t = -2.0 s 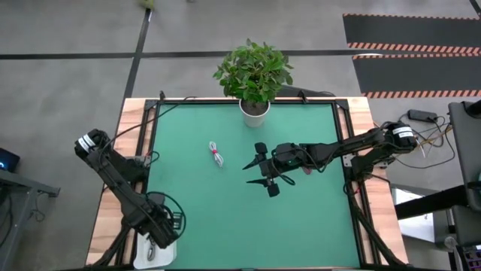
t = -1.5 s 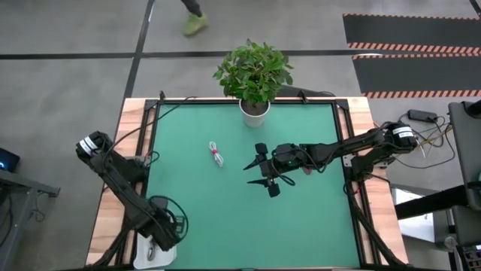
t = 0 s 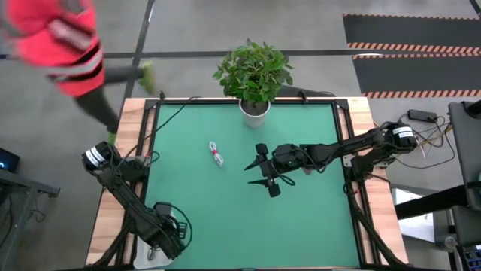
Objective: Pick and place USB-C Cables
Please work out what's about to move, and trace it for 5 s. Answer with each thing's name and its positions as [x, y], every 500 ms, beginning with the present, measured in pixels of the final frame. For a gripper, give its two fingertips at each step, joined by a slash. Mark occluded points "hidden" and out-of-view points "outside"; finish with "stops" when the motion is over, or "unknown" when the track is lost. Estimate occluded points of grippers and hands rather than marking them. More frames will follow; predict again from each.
left gripper: [159, 231]/[168, 234] [157, 230]/[169, 235] [176, 217]/[184, 223] [195, 204]/[200, 211] [203, 180]/[209, 187] [210, 161]/[218, 168] [212, 156]/[222, 161] [210, 157]/[223, 159] [210, 154]/[222, 156] [213, 155]/[219, 157] [214, 155]/[218, 157]
right gripper: [243, 169]/[247, 182] [243, 169]/[247, 182] [238, 164]/[241, 177] [233, 158]/[234, 172] [234, 149]/[235, 161] [241, 140]/[241, 153] [253, 135]/[253, 149] [265, 133]/[265, 147] [274, 132]/[274, 147] stops

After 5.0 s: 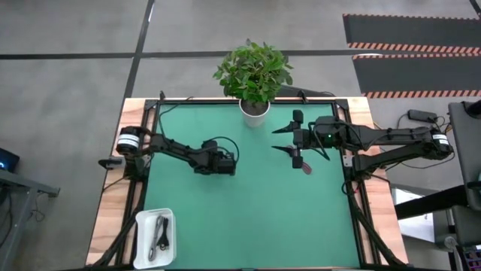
white cable with red tie: hidden [225, 153] [228, 153] [237, 163] [240, 179] [222, 197] hidden [150, 235] [148, 240] stops
left gripper: [214, 155]/[218, 157] [220, 154]/[223, 156] [225, 154]/[229, 157] [236, 163]/[238, 166] [242, 180]/[243, 183] [216, 199]/[217, 202] [174, 210]/[177, 212] [152, 232]/[155, 234] [147, 237]/[151, 238] stops

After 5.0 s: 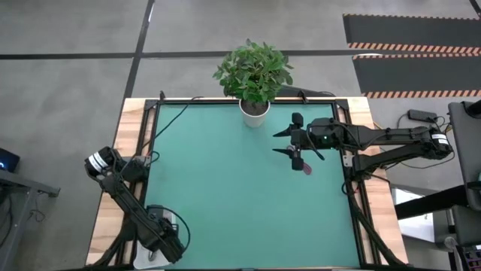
dark pink coiled cable: [300, 161] [300, 161] [300, 161] [300, 161] [300, 161] [300, 161] [299, 159] [287, 156] [265, 162] [252, 173] [247, 178]
left gripper: [144, 237]/[153, 240] [143, 237]/[154, 241] [157, 227]/[169, 234] [182, 207]/[191, 217] [192, 192]/[200, 201] [202, 178]/[208, 185] [207, 175]/[212, 183] [210, 176]/[215, 183] [214, 175]/[220, 181] [222, 175]/[227, 182] [231, 178]/[235, 185]
right gripper: [272, 136]/[272, 149] [272, 136]/[272, 149] [272, 137]/[272, 149] [276, 140]/[276, 152] [287, 147]/[284, 157] [298, 154]/[293, 162] [299, 156]/[296, 159] [286, 153]/[284, 157] [263, 161]/[263, 163] [251, 172]/[252, 174] [246, 176]/[247, 179]

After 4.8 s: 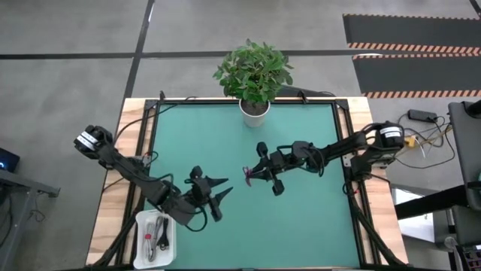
dark pink coiled cable: [247, 176] [246, 180] [244, 180] [243, 179] [243, 178] [242, 181] [233, 186] [222, 199] [195, 218] [166, 226] [160, 230]
left gripper: [229, 179]/[233, 187] [234, 176]/[238, 184] [243, 175]/[245, 183] [245, 176]/[246, 182] [246, 178]/[246, 181] [245, 180]/[245, 183] [234, 187]/[234, 190] [221, 200]/[223, 203] [194, 218]/[197, 220] [164, 226]/[167, 228] [159, 229]/[163, 231]
right gripper: [247, 175]/[247, 177] [245, 179]/[246, 181] [243, 179]/[244, 181] [242, 175]/[244, 180] [242, 171]/[245, 180] [241, 171]/[245, 182] [248, 163]/[251, 175] [253, 159]/[255, 170] [251, 156]/[253, 168] stops

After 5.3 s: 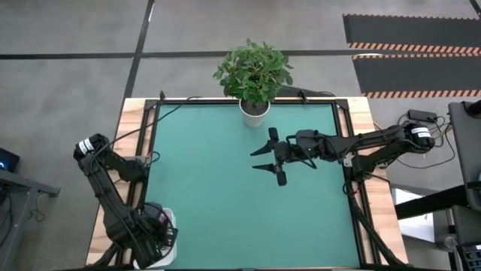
left gripper: [158, 229]/[162, 231] [157, 231]/[161, 233] [157, 232]/[161, 234] [157, 232]/[161, 234] [157, 233]/[161, 235] [157, 236]/[161, 238] [156, 238]/[162, 240] [154, 237]/[165, 241] [164, 236]/[174, 242] [210, 231]/[213, 237] [219, 214]/[220, 219]
right gripper: [250, 155]/[252, 167] [251, 157]/[254, 169] [252, 157]/[254, 169] [252, 157]/[254, 169] [253, 157]/[254, 169] [253, 157]/[254, 169] [253, 157]/[254, 169] [253, 157]/[254, 169] [253, 159]/[254, 171] [253, 166]/[257, 178] [255, 168]/[258, 180]

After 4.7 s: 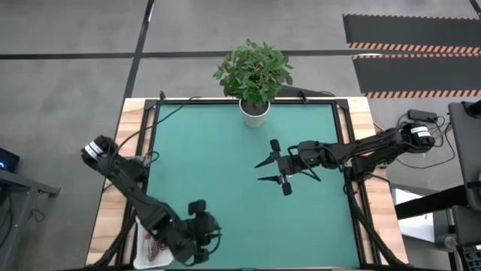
left gripper: [220, 227]/[221, 235] [218, 205]/[219, 209] [208, 193]/[208, 196] [197, 181]/[197, 183] [192, 175]/[192, 177] [190, 173]/[190, 176] [189, 173]/[189, 175] [191, 174]/[191, 177] stops
right gripper: [254, 167]/[257, 179] [256, 168]/[259, 180] [264, 156]/[266, 167] [272, 143]/[272, 155] [284, 136]/[283, 147] [299, 131]/[297, 142] [311, 128]/[308, 139] [314, 130]/[311, 141] [311, 134]/[309, 145] stops

